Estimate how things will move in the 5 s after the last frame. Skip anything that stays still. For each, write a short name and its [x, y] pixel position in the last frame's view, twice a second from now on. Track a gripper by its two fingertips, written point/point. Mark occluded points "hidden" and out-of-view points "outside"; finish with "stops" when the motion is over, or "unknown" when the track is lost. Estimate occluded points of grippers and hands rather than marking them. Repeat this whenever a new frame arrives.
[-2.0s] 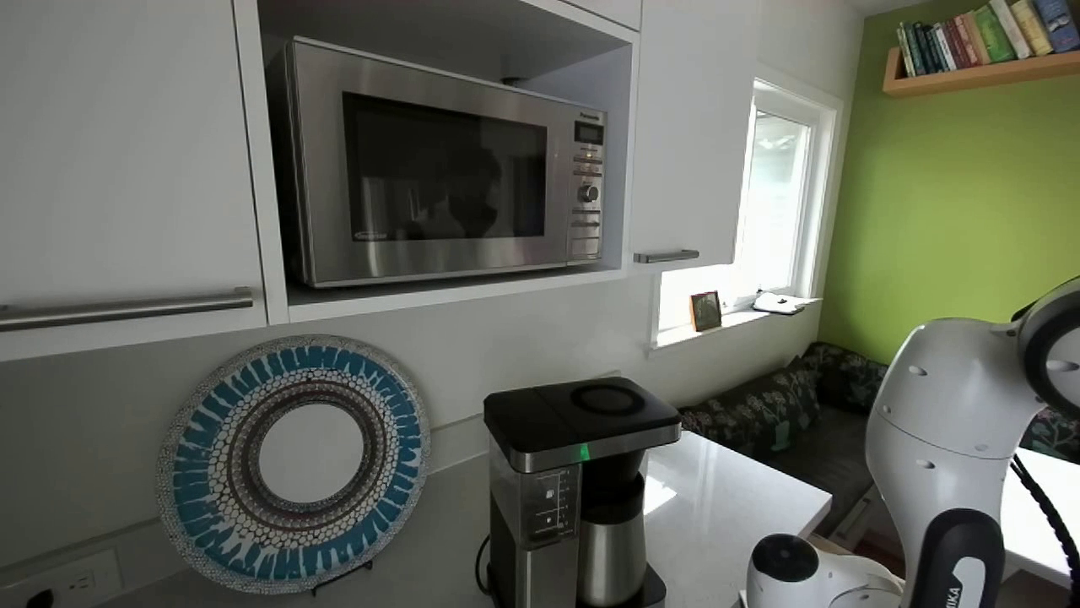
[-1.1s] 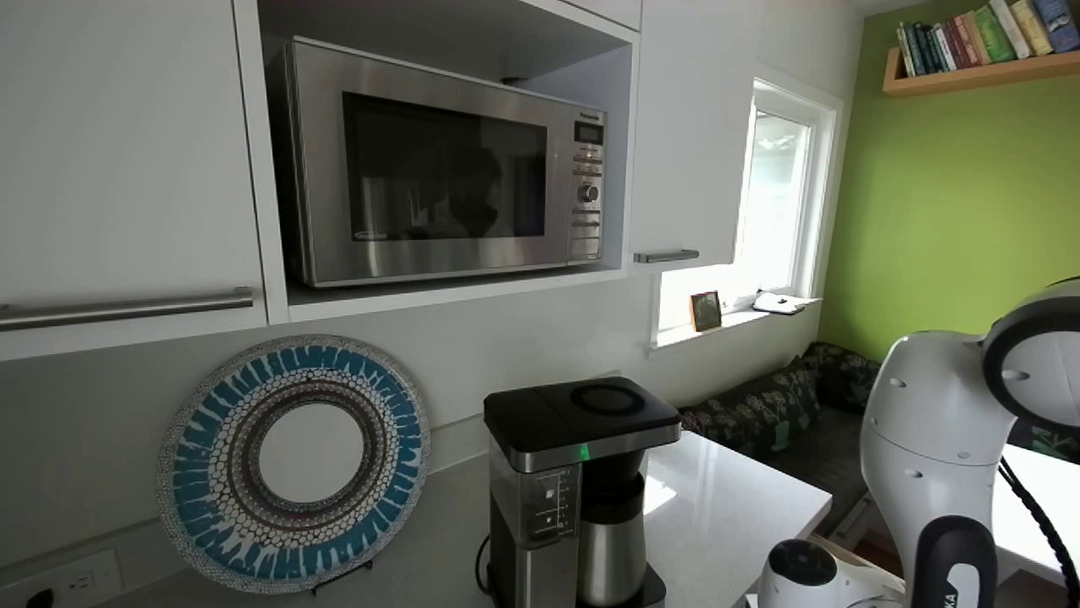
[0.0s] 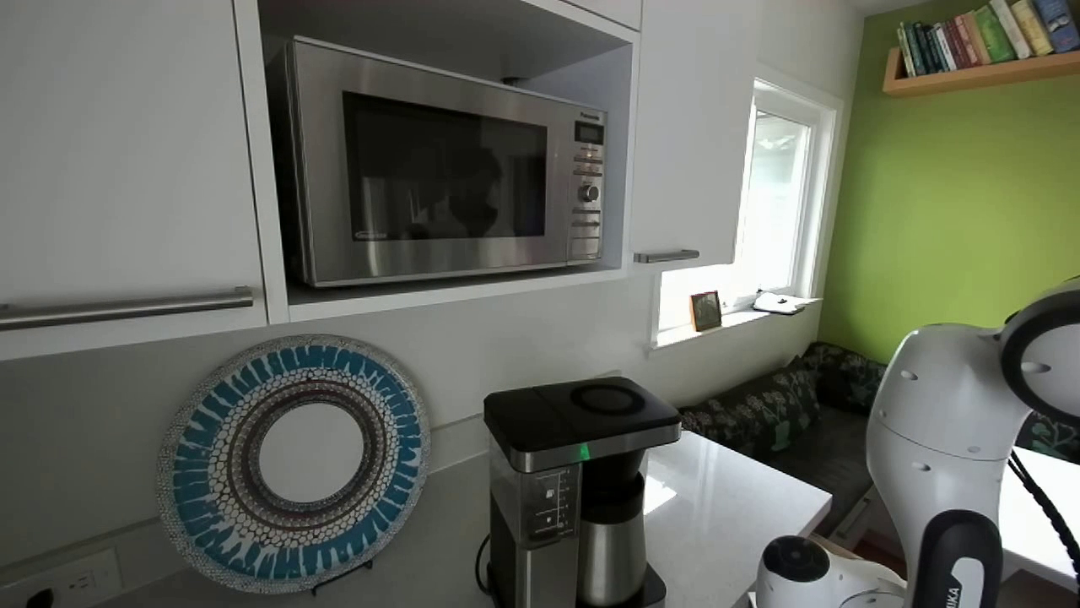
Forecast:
silver fork: hidden hidden hidden hidden hidden hidden hidden [807, 595] [792, 562] [784, 559] [749, 560]
gripper: outside outside outside outside outside outside outside [796, 567]/[794, 569] [781, 526]/[779, 527] [776, 526]/[773, 526] [751, 531]/[748, 531]

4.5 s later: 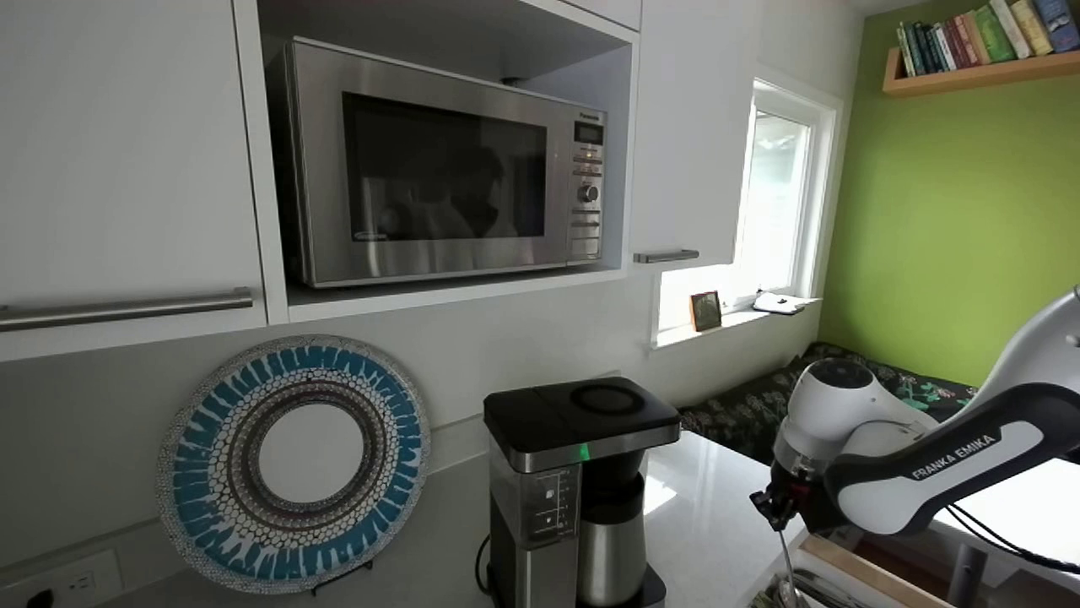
silver fork: [786, 559] [751, 560] [733, 557] [724, 552] [715, 547] stops
gripper: [777, 526]/[775, 526] [752, 530]/[750, 530] [732, 531]/[729, 530] [722, 541]/[720, 540] [719, 538]/[699, 532] [747, 536]/[705, 528] [768, 533]/[725, 533] [780, 560]/[744, 573] [782, 579]/[754, 598] outside outside

